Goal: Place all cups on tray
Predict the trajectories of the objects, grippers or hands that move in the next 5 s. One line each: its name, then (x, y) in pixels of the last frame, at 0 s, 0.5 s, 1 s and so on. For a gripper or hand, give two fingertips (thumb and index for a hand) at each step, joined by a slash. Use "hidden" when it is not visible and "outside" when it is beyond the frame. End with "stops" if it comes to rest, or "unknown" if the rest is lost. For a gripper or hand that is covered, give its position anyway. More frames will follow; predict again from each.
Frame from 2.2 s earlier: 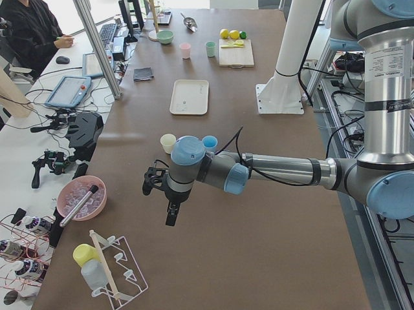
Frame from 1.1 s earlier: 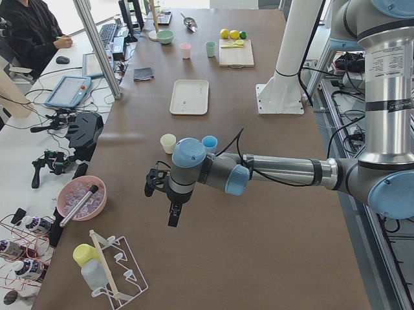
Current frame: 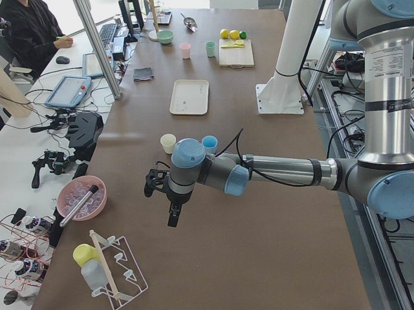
green cup: (210, 49) (210, 49) (210, 49) (210, 49) (210, 49) (210, 49) (210, 49) (210, 49) (210, 49) (209, 47) (203, 44)
robot's left gripper: (172, 224)/(177, 201) (166, 213)/(173, 192) (160, 192)/(168, 173) (162, 180)/(168, 162) (164, 176)/(169, 159) (169, 170)/(172, 152) (180, 158)/(181, 142) (186, 153)/(188, 137) (189, 150)/(190, 135) (195, 152)/(197, 137) (203, 156)/(204, 141)
robot's right gripper: (208, 3)/outside (205, 1)/outside (203, 6)/(203, 1) (202, 19)/(201, 15) (205, 34)/(205, 29) (209, 42)/(209, 37) (211, 46)/(211, 40) (212, 48)/(212, 42) (212, 48)/(212, 47) (210, 44)/(210, 44) (204, 41)/(204, 41)

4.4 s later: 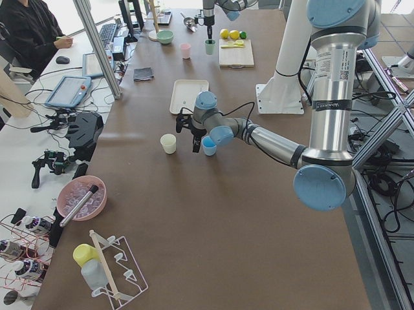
blue cup: (210, 146) (210, 146) (210, 146) (208, 143) (201, 132) (196, 120) (193, 107) (194, 97) (196, 94) (196, 95) (196, 98)
green cup: (210, 47) (204, 44) (199, 42) (197, 45) (199, 55) (201, 61) hidden hidden hidden hidden hidden
robot's left gripper: (194, 152)/(196, 136) (201, 156)/(203, 141) (208, 158)/(210, 143) (210, 158)/(211, 149) (209, 145)/(209, 144) (195, 125)/(195, 124) (191, 113)/(191, 112) (195, 100)/(195, 100) (197, 97)/(197, 97) (197, 100)/(197, 100) (197, 102)/(197, 102)
robot's right gripper: (210, 46)/(210, 45) (205, 41)/(205, 41) (199, 41)/(199, 41) (197, 42)/(198, 42) (200, 50)/(200, 49) (201, 63)/(201, 63) (196, 74)/(196, 74) (197, 80)/(197, 79) (188, 73)/(190, 68) (178, 50)/(181, 45) (178, 37)/(181, 32)

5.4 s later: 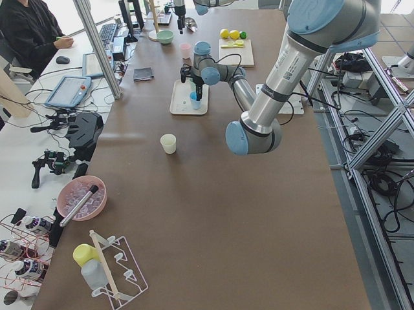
cream cup: (168, 143) (168, 143) (168, 143) (168, 143) (168, 143) (168, 143) (168, 143) (169, 139) (170, 126) (171, 113) (174, 103)
pink cup: (185, 50) hidden hidden hidden (183, 49) (179, 45) (177, 47) (177, 52) (179, 58) (180, 65) (182, 70)
person's hand: (71, 37)/(74, 39) (71, 37)/(74, 39) (71, 37)/(74, 39) (70, 37)/(73, 39) (65, 38)/(68, 41) (55, 42)/(58, 45) (53, 39)/(56, 42) (52, 38)/(55, 40) (53, 39)/(56, 41) stops
robot's left gripper: (198, 101)/(198, 93) (194, 98)/(195, 87) (189, 102)/(190, 90) (178, 109)/(181, 97) (167, 122)/(173, 109) (161, 140)/(168, 127) (163, 151)/(168, 137) (167, 155)/(172, 142) (168, 146)/(168, 145) (164, 120)/(164, 120) (173, 107)/(173, 106)
robot's right gripper: (182, 37)/(184, 31) (184, 45)/(186, 38) (185, 50)/(186, 43) (186, 52)/(186, 48) (185, 51)/(185, 51) (180, 45)/(180, 45) (178, 46)/(178, 45) (177, 52)/(177, 52) (178, 56)/(178, 56) (182, 63)/(182, 63) (183, 73)/(183, 72)

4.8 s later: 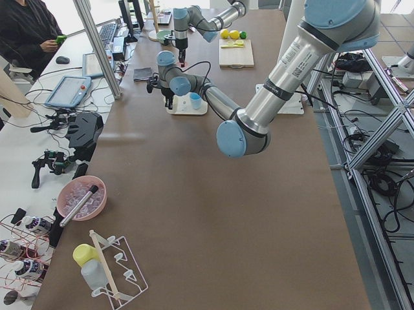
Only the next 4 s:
cream cup: (171, 105) (178, 99) (182, 99) stops
pink cup: (182, 70) hidden hidden hidden hidden hidden hidden (180, 83) (180, 83)
person's hand: (55, 41)/(58, 44) (54, 38)/(58, 42) (55, 40)/(58, 43) (54, 40)/(57, 43) (52, 35)/(54, 38) (51, 33)/(52, 37) (52, 35)/(54, 39) (52, 36)/(55, 40) (51, 34)/(53, 37)
robot's left gripper: (171, 109)/(171, 109) (179, 103)/(179, 102) (183, 101)/(183, 101) (183, 103)/(183, 103) (177, 106)/(178, 98) (152, 120)/(157, 108) (139, 155)/(145, 141) (139, 194)/(147, 175) (163, 228)/(168, 203)
robot's right gripper: (183, 70)/(183, 69) (181, 78)/(181, 78) (181, 82)/(182, 81) (172, 70)/(176, 65) (170, 50)/(172, 45) (175, 34)/(176, 29) (182, 27)/(183, 21) (191, 16)/(192, 11) (200, 9)/(200, 4)

